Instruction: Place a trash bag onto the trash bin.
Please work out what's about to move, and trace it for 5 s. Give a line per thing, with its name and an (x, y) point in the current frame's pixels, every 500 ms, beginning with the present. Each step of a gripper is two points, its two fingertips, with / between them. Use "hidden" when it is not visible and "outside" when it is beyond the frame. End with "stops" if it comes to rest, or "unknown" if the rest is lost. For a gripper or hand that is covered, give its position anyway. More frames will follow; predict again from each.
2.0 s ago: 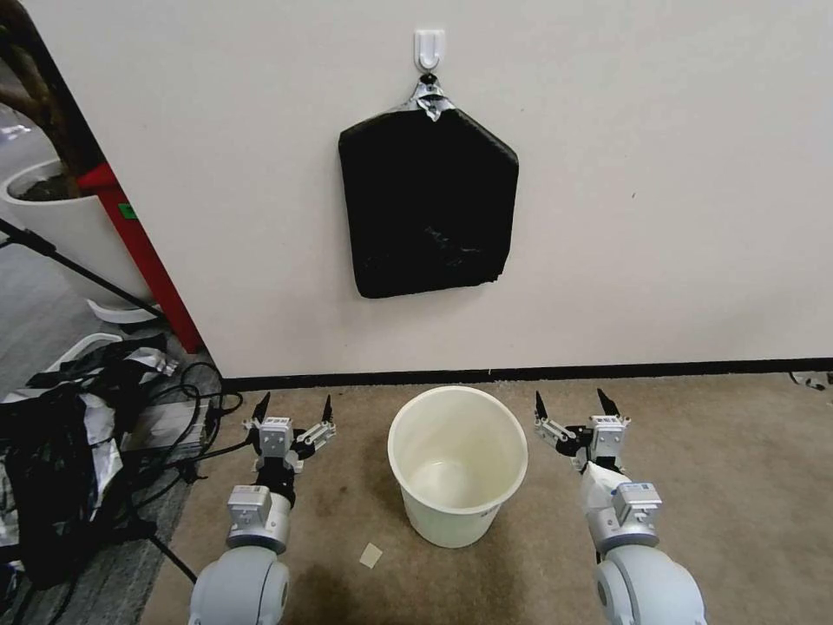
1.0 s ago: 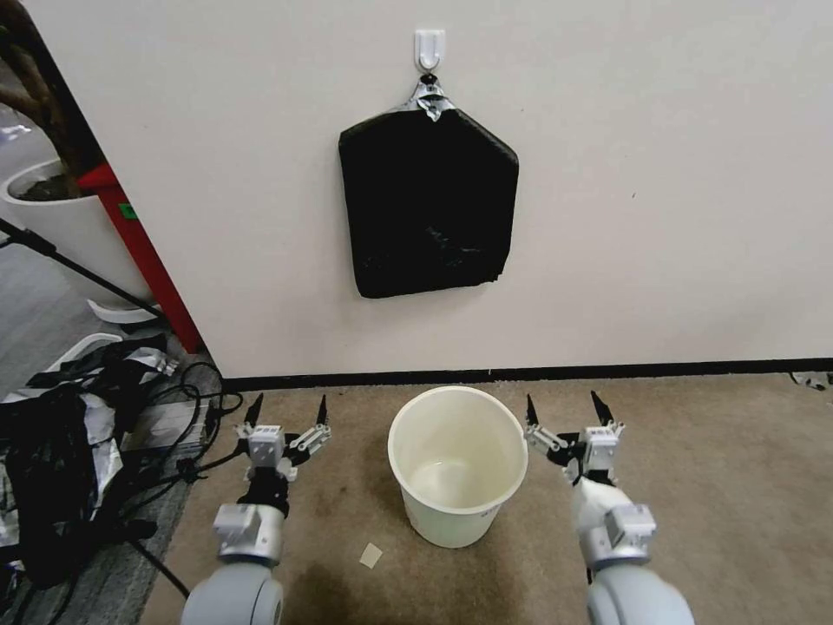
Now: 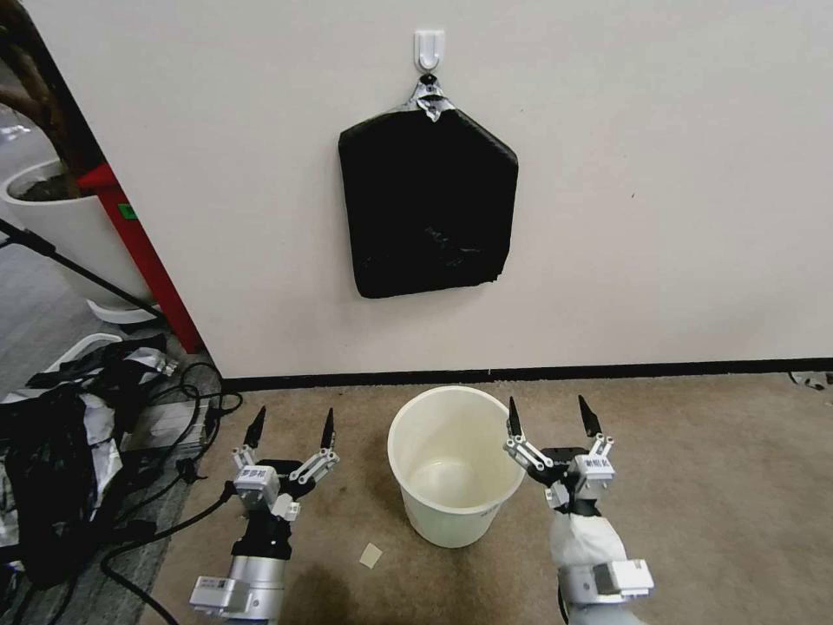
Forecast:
right gripper: (510, 396)/(579, 394) (472, 319)/(515, 324) (436, 186)/(462, 197) (429, 130)/(451, 141) (422, 74)/(440, 85) (418, 71)/(436, 81) (414, 68)/(431, 77) (414, 72)/(428, 75) (419, 80)/(426, 78) (418, 89)/(424, 86) (407, 116)/(413, 112)

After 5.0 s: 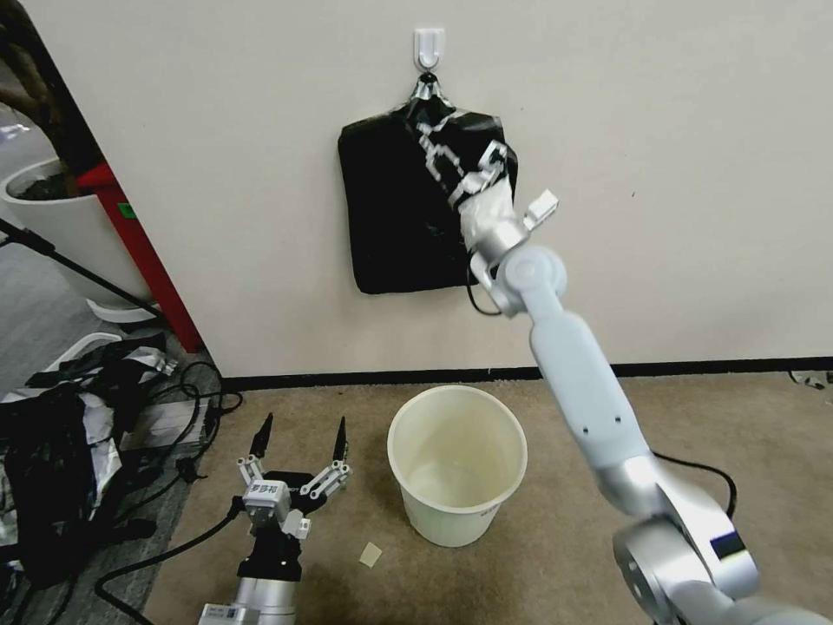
black trash bag: (427, 198) (422, 199) (428, 203) (431, 208) stops
left gripper: (272, 413)/(344, 415) (269, 410)/(341, 414) (268, 406)/(339, 409) (271, 403)/(342, 408) (275, 402)/(345, 408) (277, 393)/(348, 401) (292, 344)/(364, 365) (342, 250)/(402, 293) (387, 212)/(433, 266) (401, 214)/(435, 259) (400, 218)/(421, 248)
right gripper: (407, 116)/(413, 112) (409, 193)/(414, 189) (415, 244)/(420, 240) (414, 287)/(419, 283) (411, 318)/(416, 314) (409, 339)/(415, 335) (419, 328)/(424, 324) (424, 328)/(429, 324) (426, 328)/(431, 324) (427, 325)/(432, 321) (448, 322)/(458, 318)

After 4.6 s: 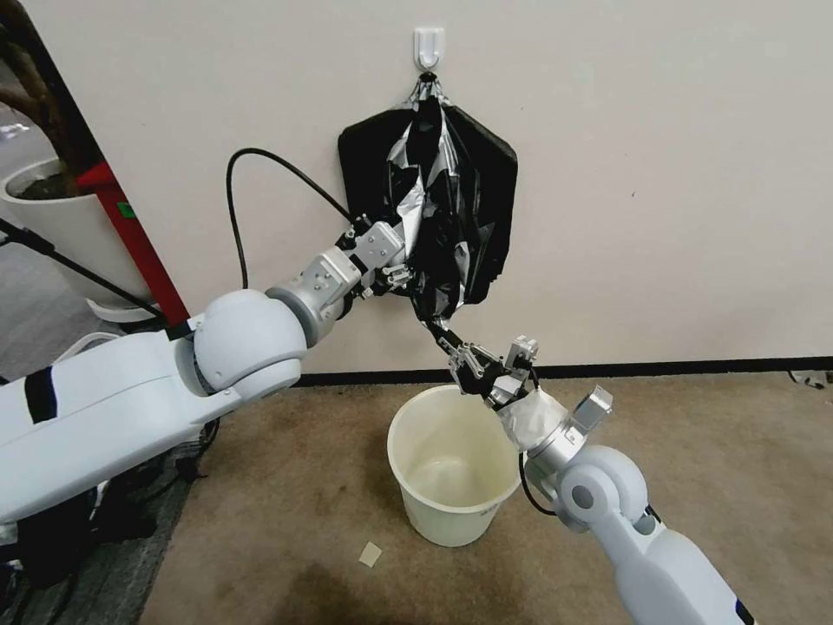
black trash bag: (431, 214) (431, 212) (432, 211) (432, 211) (434, 211) (435, 210) (435, 210) (432, 240) (431, 296) (441, 342) (456, 370)
left gripper: (404, 215)/(435, 258) (399, 219)/(418, 245) (394, 223)/(402, 233) (397, 227)/(402, 233) (402, 227)/(407, 234) (405, 229)/(410, 236) (399, 230)/(404, 236) (383, 244)/(388, 249) (369, 268)/(374, 273) (372, 293)/(377, 298) (397, 327)/(402, 332)
right gripper: (427, 324)/(432, 320) (454, 321)/(464, 317) (480, 318)/(496, 314) (472, 283)/(517, 238) (441, 277)/(485, 225) (442, 254)/(458, 230) (476, 243)/(481, 237) (478, 255)/(484, 250) (480, 285)/(485, 280) (505, 313)/(510, 308) (527, 344)/(532, 339)

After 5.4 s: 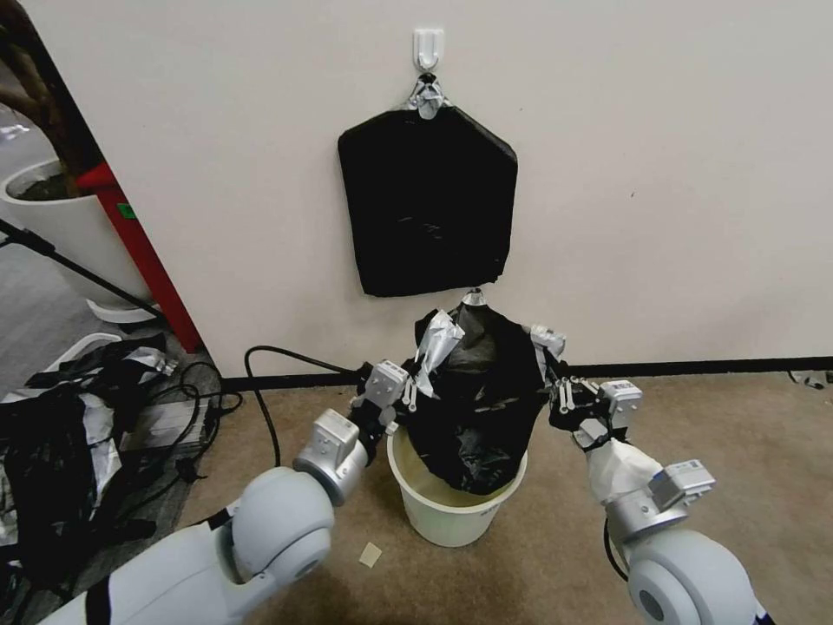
black trash bag: (476, 397) (467, 418) (462, 436) (459, 455) (453, 478) (450, 482) (445, 474) (448, 479) stops
left gripper: (422, 359)/(427, 365) (405, 404)/(410, 409) (392, 447)/(397, 452) (383, 485)/(389, 490) (380, 507)/(385, 512) (377, 501)/(383, 507) (371, 490)/(376, 495) (352, 485)/(379, 504) (327, 477)/(379, 508) (319, 440)/(375, 476) (293, 411)/(353, 440)
right gripper: (547, 359)/(552, 355) (538, 408)/(543, 404) (535, 449)/(540, 445) (533, 483)/(538, 478) (525, 504)/(530, 499) (522, 500)/(527, 495) (517, 492)/(522, 487) (512, 506)/(533, 492) (517, 520)/(561, 504) (534, 454)/(585, 450) (504, 391)/(542, 377)

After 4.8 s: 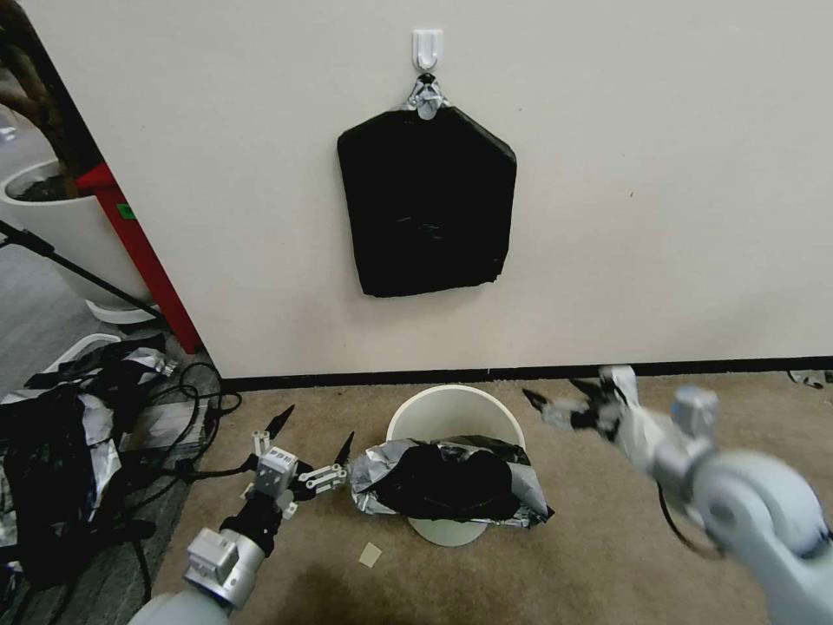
black trash bag: (449, 482) (449, 482) (449, 482) (451, 480) (438, 477) (426, 453) (418, 419) (419, 421) stops
cream plastic trash bin: (456, 464) (456, 464) (456, 464) (458, 461) (451, 454) (448, 442) (449, 426) (452, 423) (457, 434) stops
left gripper: (294, 404)/(354, 431) (291, 423)/(351, 453) (294, 425)/(354, 454) (298, 419)/(358, 444) (288, 411)/(351, 433) (282, 406)/(344, 426) (280, 404)/(342, 422) (282, 404)/(345, 423) (289, 405)/(350, 424) (293, 407)/(353, 426) (315, 409)/(371, 430)
right gripper: (522, 388)/(569, 379) (476, 396)/(502, 373) (471, 404)/(488, 385) (477, 405)/(491, 396) (479, 401)/(489, 399) (488, 403)/(495, 403) (501, 409)/(506, 406) (501, 413)/(506, 409) (498, 418)/(505, 410) (475, 384)/(520, 378) (462, 384)/(502, 378)

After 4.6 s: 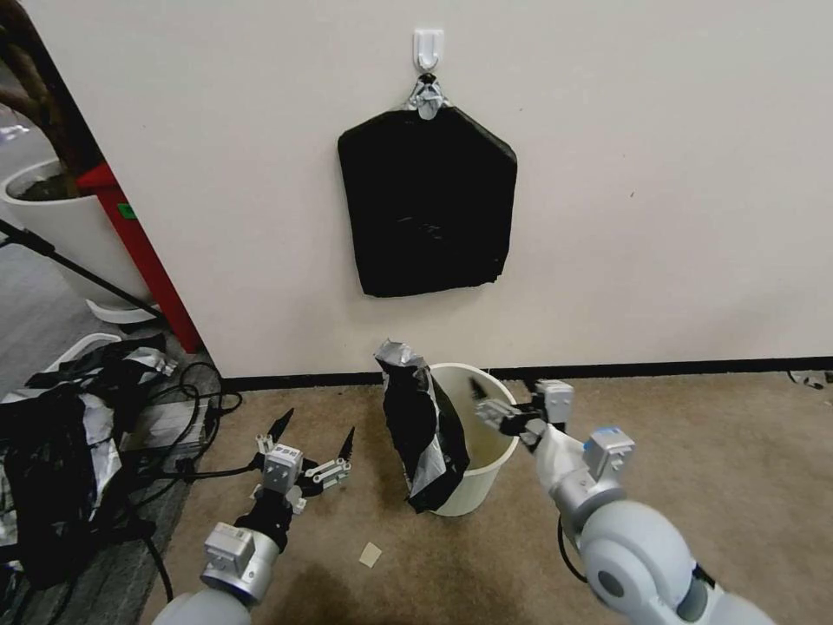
black trash bag: (423, 426) (423, 426) (423, 426) (423, 426) (424, 426) (424, 426) (424, 426) (415, 411) (414, 390) (418, 365) (419, 346)
cream plastic trash bin: (456, 436) (454, 436) (452, 436) (450, 436) (450, 436) (450, 436) (450, 436) (443, 425) (437, 418) (431, 414) (422, 392)
left gripper: (294, 408)/(354, 426) (320, 410)/(376, 431) (345, 412)/(397, 435) (371, 414)/(419, 440) (409, 391)/(436, 415) (407, 405)/(424, 423) (411, 415)/(416, 422) (396, 407)/(402, 413) (387, 399)/(392, 406) (380, 392)/(385, 399) (366, 368)/(371, 374)
right gripper: (470, 378)/(523, 371) (459, 385)/(497, 379) (449, 393)/(470, 388) (439, 401)/(444, 396) (445, 401)/(450, 396) (446, 401)/(452, 396) (449, 404)/(454, 398) (450, 388)/(455, 383) (463, 372)/(468, 366) (484, 355)/(490, 350) (496, 356)/(501, 351)

